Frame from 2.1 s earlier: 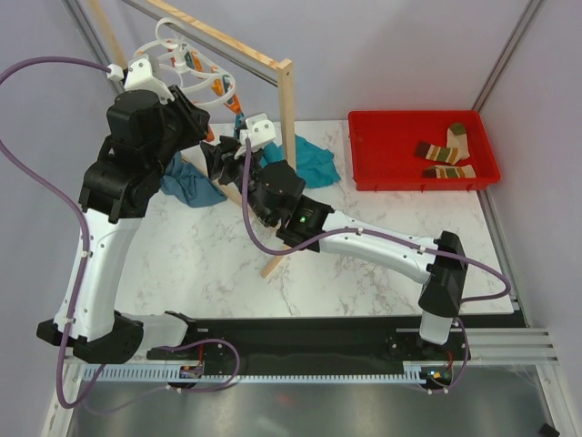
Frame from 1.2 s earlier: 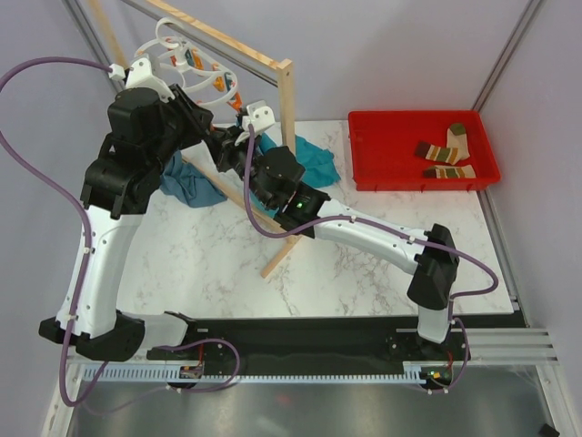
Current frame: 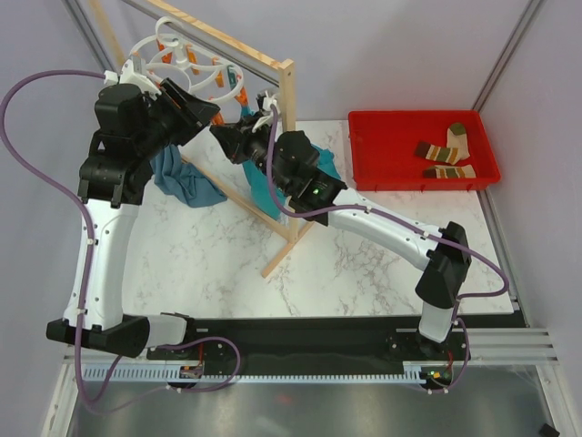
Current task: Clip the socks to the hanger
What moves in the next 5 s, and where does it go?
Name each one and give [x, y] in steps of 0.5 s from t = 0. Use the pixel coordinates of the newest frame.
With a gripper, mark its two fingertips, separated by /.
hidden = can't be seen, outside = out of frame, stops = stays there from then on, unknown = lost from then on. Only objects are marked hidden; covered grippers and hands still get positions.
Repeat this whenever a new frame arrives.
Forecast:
wooden rack with metal rail: [222, 127] [222, 127] [222, 127] [227, 130] [234, 133] stops
robot's left gripper: [206, 116]/[216, 106] [212, 114]/[218, 109] [216, 111]/[216, 111] [215, 111]/[215, 111] [216, 115]/[216, 115] [217, 115]/[217, 115] [220, 116]/[220, 116] [217, 118]/[217, 118] [221, 119]/[221, 119] [223, 119]/[223, 119] [226, 118]/[226, 118]
robot's right gripper: [216, 126]/[218, 125] [216, 126]/[218, 125] [210, 130]/[227, 124] [214, 159]/[240, 148] [218, 195]/[232, 177] [249, 237]/[256, 207] [429, 141]/[443, 144] [437, 135]/[453, 141] [430, 145]/[439, 149] [429, 149]/[437, 152] [431, 149]/[431, 149]

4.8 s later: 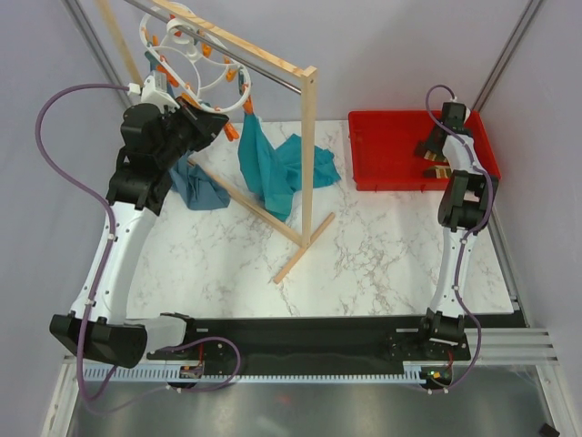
striped sock: [445, 147] [441, 137] [427, 129] [390, 135] [297, 147] [289, 144] stops
white round clip hanger: [195, 65] [197, 64] [200, 65] [206, 67] stops
robot's left gripper: [225, 118]/[225, 118] [228, 117]/[228, 117] [234, 117]/[234, 117] [240, 119]/[240, 119] [242, 119]/[242, 119] [247, 115]/[247, 115] stops
robot's right gripper: [429, 150]/[434, 152] [431, 148]/[431, 148] [441, 92]/[441, 92] [387, 110]/[387, 110] [318, 119]/[318, 119] [294, 128]/[294, 128] [286, 128]/[286, 128] [289, 126]/[289, 126] [289, 118]/[289, 118] stops

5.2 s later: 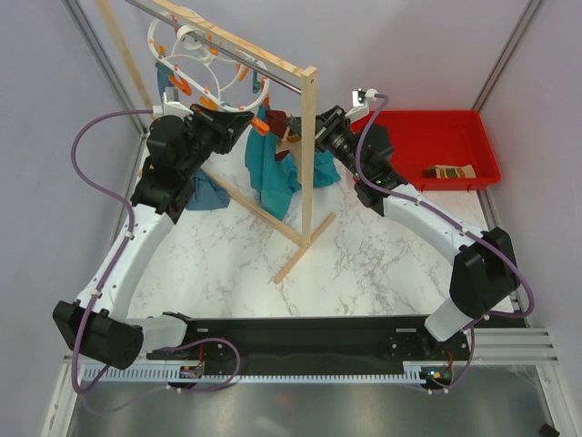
robot's right gripper: [289, 120]/[289, 120] [290, 122]/[290, 122] [289, 123]/[289, 123] [279, 125]/[279, 125] [279, 127]/[279, 127] [279, 122]/[279, 122] [276, 121]/[276, 121] [280, 115]/[280, 115] [280, 121]/[280, 121] [289, 125]/[289, 125] [304, 121]/[304, 121]

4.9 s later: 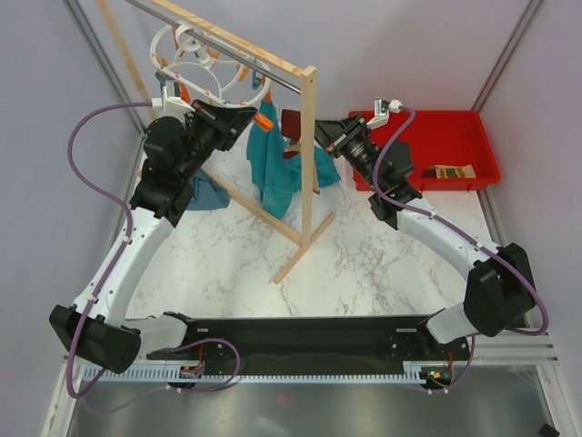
striped sock: [299, 147] [290, 151] [290, 148] [287, 146] [285, 150] [283, 148] [281, 148] [281, 148] [263, 162] [243, 178] [241, 171]
white round clip hanger: [210, 67] [211, 68] [211, 67] [211, 66] [211, 66] [211, 66] [210, 66] [206, 72] [205, 76] [205, 79] [204, 73]
robot's left gripper: [254, 109]/[254, 109] [257, 108]/[257, 108] [258, 108]/[258, 108] [259, 108]/[259, 108] [259, 109]/[259, 109] [259, 109]/[259, 109] [257, 108]/[257, 108] [257, 121]/[266, 102] [259, 127]/[269, 109] [225, 137]/[233, 127] [216, 140]/[222, 133]
robot's right gripper: [304, 121]/[304, 121] [299, 123]/[299, 123] [298, 122]/[298, 122] [293, 121]/[293, 121] [289, 123]/[289, 123] [287, 120]/[287, 120] [283, 120]/[283, 120] [283, 118]/[283, 118] [279, 117]/[280, 120] [281, 124]/[295, 133] [308, 118]/[322, 117]

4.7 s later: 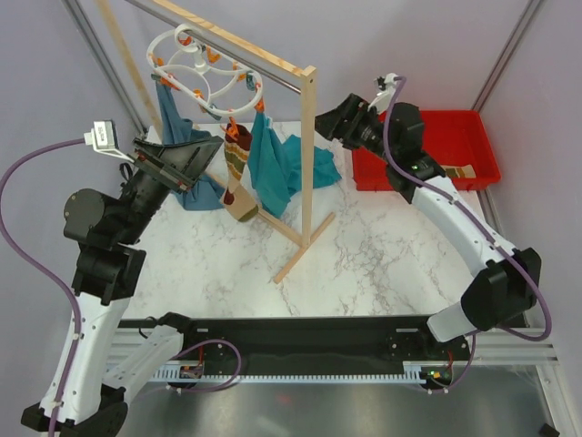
striped sock: [238, 173] [243, 169] [249, 164] [226, 161] [201, 159] [193, 159] [197, 167] [212, 165] [222, 161] [201, 153] [173, 152]
white round clip hanger: [205, 73] [204, 73] [204, 74] [202, 75] [199, 76] [200, 78] [204, 79] [204, 79] [204, 79] [200, 80] [195, 82]
teal cloth: [286, 167] [286, 167] [286, 167] [281, 170] [274, 172] [271, 177] [267, 178] [269, 177] [271, 176] [268, 174] [263, 177]
robot's left gripper: [215, 141]/[220, 135] [232, 156]/[241, 151] [258, 211]/[274, 208] [231, 202]/[252, 187] [208, 195]/[225, 175] [200, 194]/[217, 175] [212, 216]/[229, 198] [243, 202]/[263, 195] [240, 195]/[263, 184] [212, 175]/[234, 160] [178, 159]/[188, 149]
robot's right gripper: [310, 122]/[327, 128] [287, 120]/[302, 116] [265, 133]/[269, 131] [249, 164]/[249, 163] [272, 136]/[284, 134] [265, 179]/[276, 176] [244, 170]/[244, 170] [237, 161]/[237, 161] [236, 161]/[236, 161] [252, 145]/[261, 149] [290, 158]/[305, 163]

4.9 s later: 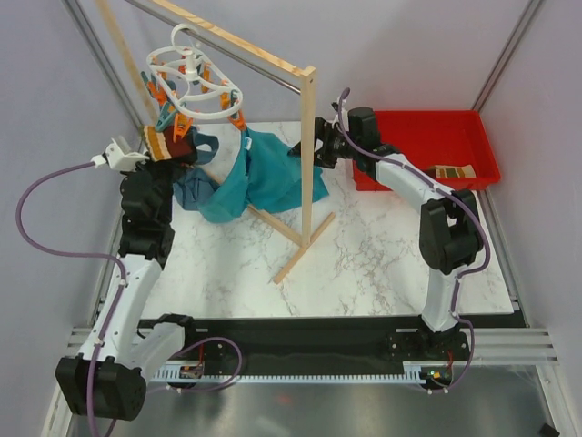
striped sock: [167, 148] [190, 163] [207, 169] [214, 164] [210, 157] [169, 144] [139, 139] [135, 141] [139, 146] [153, 151] [166, 159]
white round clip hanger: [194, 82] [199, 81] [202, 78] [202, 78] [201, 79] [189, 82] [182, 83] [181, 83] [183, 82] [186, 81] [190, 80]
teal cloth: [263, 176] [265, 182] [265, 185] [265, 185] [259, 183] [229, 182] [199, 182] [190, 190] [189, 195] [195, 197] [202, 198]
grey-blue cloth: [195, 168] [193, 158] [191, 151] [188, 151] [189, 150] [200, 137] [204, 134] [202, 137] [203, 137] [208, 131] [212, 125]
robot's left gripper: [168, 149]/[188, 131] [209, 212]/[224, 203] [220, 228]/[239, 220] [238, 221]/[262, 217] [243, 199]/[243, 199] [189, 197]/[189, 197] [144, 188]/[144, 188] [108, 191]/[108, 191] [144, 205]/[146, 204] [157, 229]/[180, 208] [159, 236]/[179, 212]
robot's right gripper: [290, 154]/[305, 161] [282, 163]/[297, 167] [261, 178]/[274, 182] [250, 183]/[256, 187] [241, 186]/[245, 189] [290, 161]/[302, 168] [295, 165]/[307, 171] [296, 165]/[308, 171] [296, 169]/[309, 175] stops

